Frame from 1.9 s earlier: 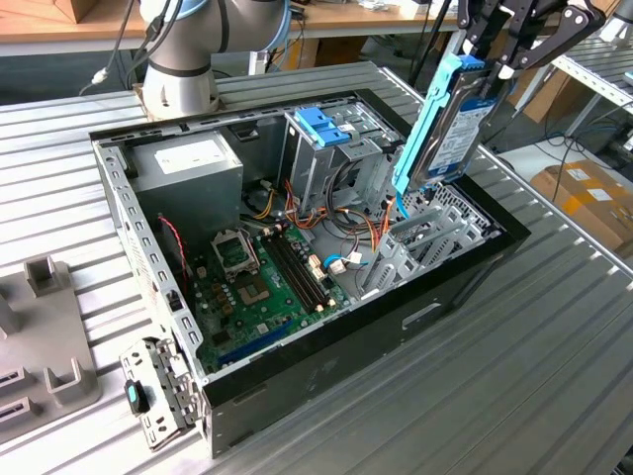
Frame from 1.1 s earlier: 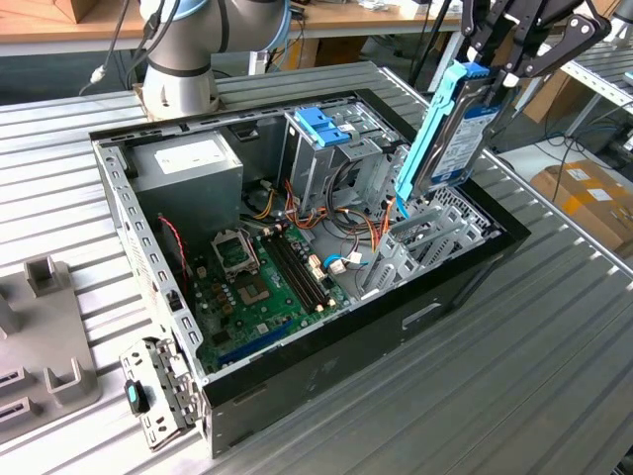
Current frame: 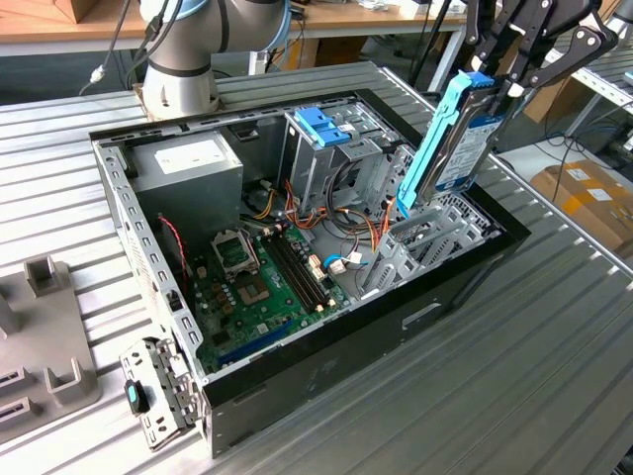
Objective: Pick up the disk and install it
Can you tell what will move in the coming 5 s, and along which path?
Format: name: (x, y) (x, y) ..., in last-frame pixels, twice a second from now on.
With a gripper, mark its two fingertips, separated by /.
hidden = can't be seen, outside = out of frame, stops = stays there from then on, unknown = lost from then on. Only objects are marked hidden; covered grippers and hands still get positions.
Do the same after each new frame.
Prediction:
hard disk in blue caddy: (461, 137) (461, 137) (461, 139) (464, 142) (467, 148) (469, 152) stops
gripper: (478, 96)/(496, 110) (478, 96)/(497, 110) (480, 98)/(498, 111) (482, 101)/(500, 115) (485, 106)/(503, 120) (486, 109)/(505, 124) stops

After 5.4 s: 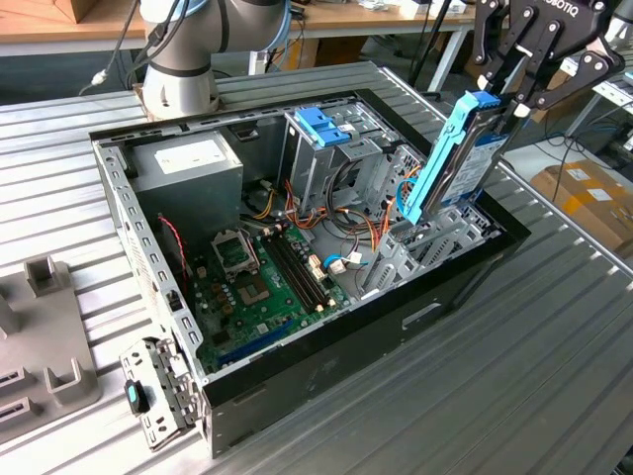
hard disk in blue caddy: (467, 155) (466, 157) (465, 158) (464, 160) (463, 161) (461, 164) (459, 168) stops
gripper: (484, 114)/(502, 128) (482, 117)/(500, 131) (481, 119)/(499, 133) (481, 119)/(499, 133) (481, 119)/(499, 134) (478, 124)/(496, 138) (476, 126)/(494, 141) (475, 128)/(493, 142) stops

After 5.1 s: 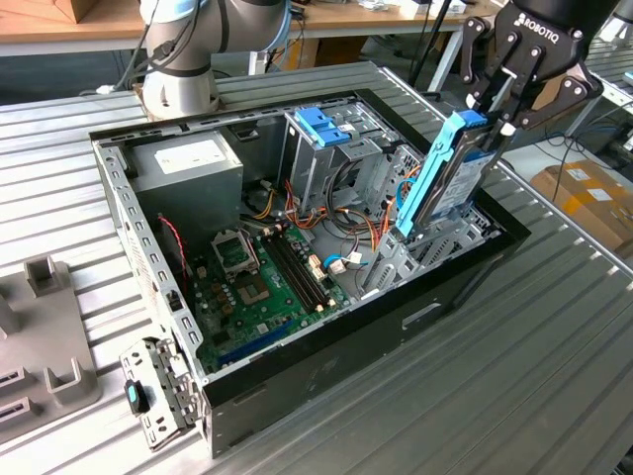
hard disk in blue caddy: (455, 171) (455, 172) (454, 173) (454, 173) (453, 174) (452, 175) (451, 176) (449, 178) (447, 181) (443, 187) (439, 194)
gripper: (473, 131)/(490, 145) (472, 132)/(489, 146) (472, 132)/(489, 146) (472, 132)/(489, 146) (471, 134)/(488, 148) (470, 134)/(487, 148) (468, 135)/(485, 149) (466, 138)/(483, 152) (464, 141)/(480, 156) (461, 145)/(478, 160) (457, 153)/(473, 167)

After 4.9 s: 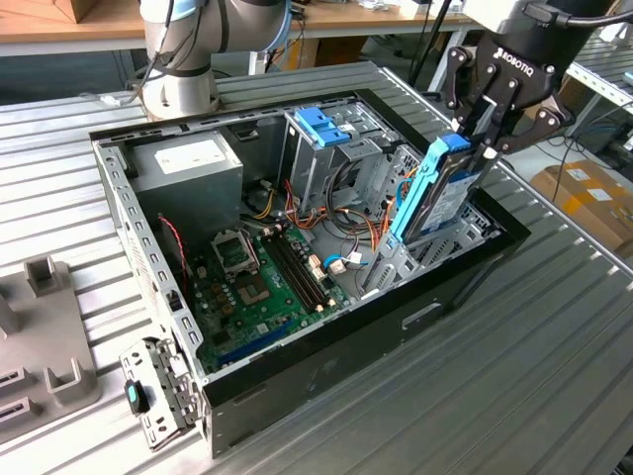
hard disk in blue caddy: (440, 192) (436, 200) (431, 206) (426, 214) (422, 221) (419, 227) (416, 232) (413, 238) (410, 243) (408, 248) (406, 253)
gripper: (458, 151)/(474, 166) (452, 161)/(468, 175) (448, 168)/(463, 182) (442, 178)/(457, 192) (438, 185)/(453, 199) (436, 190)/(450, 203) (436, 190)/(449, 204) (434, 188)/(452, 205) (431, 188)/(452, 209) (427, 196)/(448, 217) (426, 196)/(447, 217)

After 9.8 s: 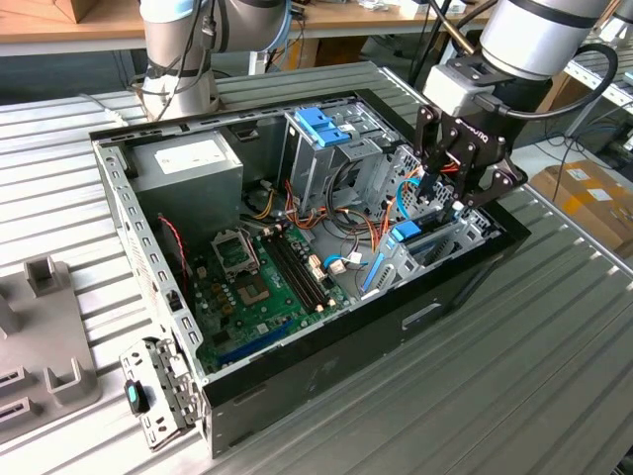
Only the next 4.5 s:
gripper: (425, 193)/(447, 214) (425, 191)/(446, 213) (424, 189)/(445, 210) (426, 185)/(447, 206) (428, 181)/(449, 201) (430, 180)/(451, 200) (429, 182)/(450, 202) (428, 184)/(449, 204) (428, 184)/(449, 204) (433, 190)/(442, 199)

